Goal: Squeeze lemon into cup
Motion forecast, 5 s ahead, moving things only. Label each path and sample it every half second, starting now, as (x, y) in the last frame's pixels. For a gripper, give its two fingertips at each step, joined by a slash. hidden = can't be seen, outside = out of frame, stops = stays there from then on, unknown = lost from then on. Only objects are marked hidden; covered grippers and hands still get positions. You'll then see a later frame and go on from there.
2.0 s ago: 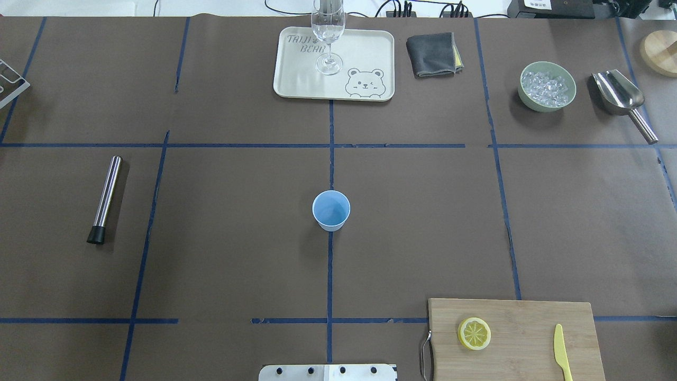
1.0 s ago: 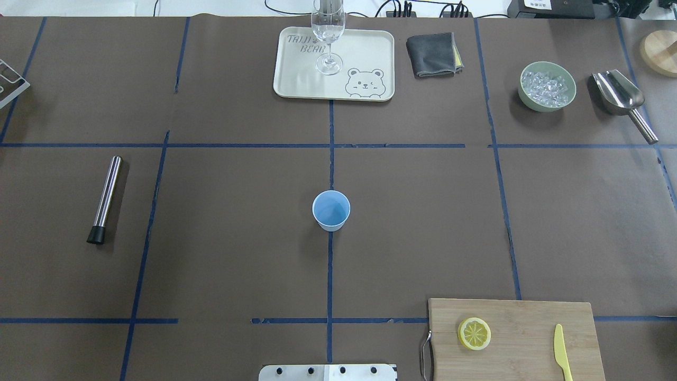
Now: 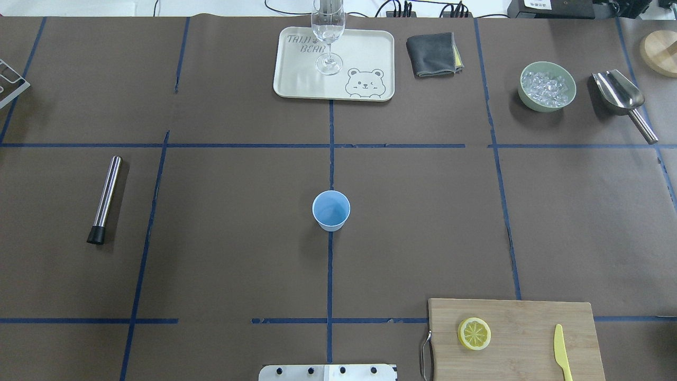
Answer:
robot's right gripper: outside (642, 184)/outside (548, 235)/(594, 229) (494, 290)/(540, 288) (470, 321)/(514, 319) (458, 328)/(499, 325) (457, 333)/(496, 329) (456, 337)/(494, 333) (459, 339)/(492, 335) stops

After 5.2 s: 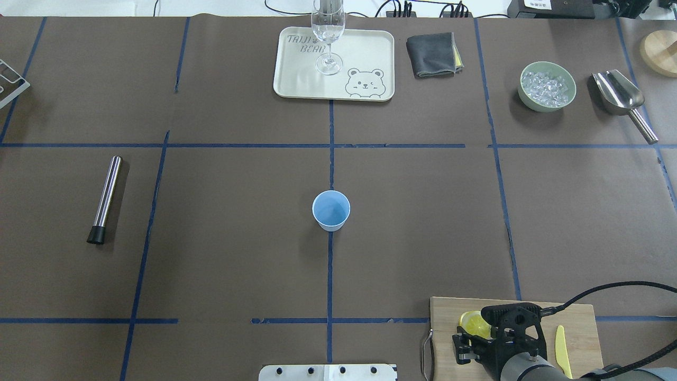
stack of lemon slices: (475, 326) (454, 306) (439, 293) hidden hidden hidden hidden hidden (332, 217) stops
robot's right gripper: (460, 332)/(487, 330) (454, 320)/(483, 318) (405, 288)/(436, 287) (352, 220)/(381, 221) (323, 192)/(339, 193) (323, 198)/(338, 199) (320, 200)/(342, 201) (306, 201)/(352, 202) (339, 180)/(385, 176) (449, 124)/(491, 110) (591, 124)/(634, 113)

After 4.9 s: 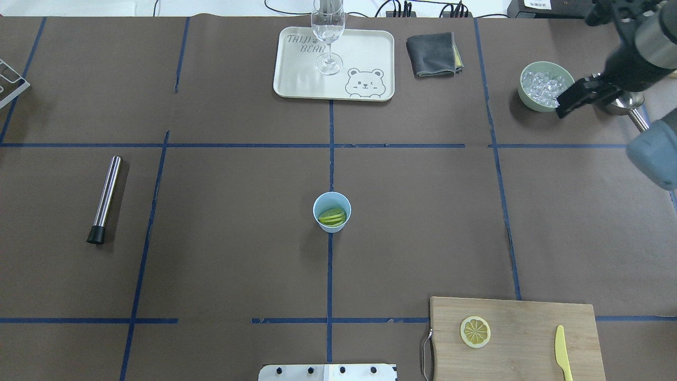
steel muddler with black tip: (105, 200) (105, 200) (105, 200) (105, 200) (105, 200) (106, 201) (105, 201) (103, 201) (108, 196) (144, 162) (203, 130)
robot's left gripper: outside outside (35, 122)/(71, 130) (71, 147)/(99, 150) (83, 160)/(109, 164) (91, 168)/(115, 172) (99, 173)/(123, 178) (104, 176)/(126, 181) (115, 175)/(126, 177) (150, 141)/(160, 146) (214, 84)/(223, 92)
robot's right gripper: (563, 118)/(605, 106) outside outside outside outside outside outside outside outside outside outside

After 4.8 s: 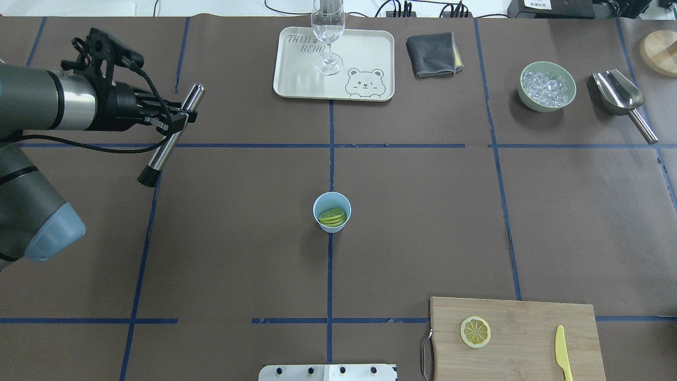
steel muddler with black tip: (171, 135) (240, 125) (306, 115) (322, 146) (329, 160) (334, 173) (340, 186) (339, 159) (323, 126) (269, 106) (165, 109)
robot's left gripper: (186, 109)/(196, 116) (258, 80)/(266, 88) (311, 88)/(320, 99) (326, 123)/(335, 134) (339, 140)/(348, 150) (340, 161)/(349, 171) (347, 170)/(356, 180) (347, 138)/(357, 149) (339, 97)/(350, 107) (279, 79)/(290, 88) (177, 81)/(189, 88)

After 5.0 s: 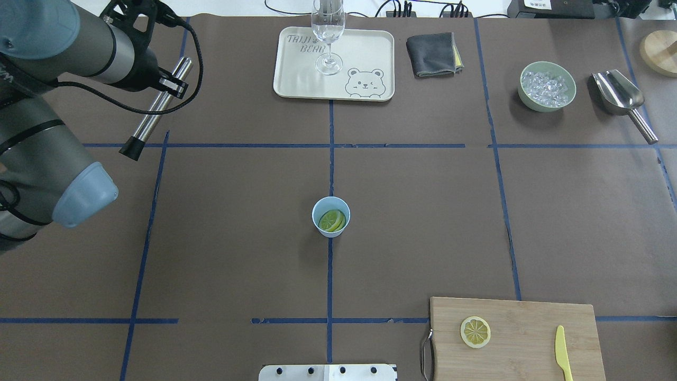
steel muddler with black tip: (156, 109) (108, 144) (93, 162) (98, 171) (109, 188) (117, 198) stops
robot's left gripper: (170, 84)/(182, 90) (112, 120)/(126, 124) (97, 139)/(111, 141) (100, 149)/(112, 151) (113, 168)/(125, 169) (120, 176)/(132, 178) (108, 170)/(146, 176) (45, 121)/(86, 136) outside outside outside

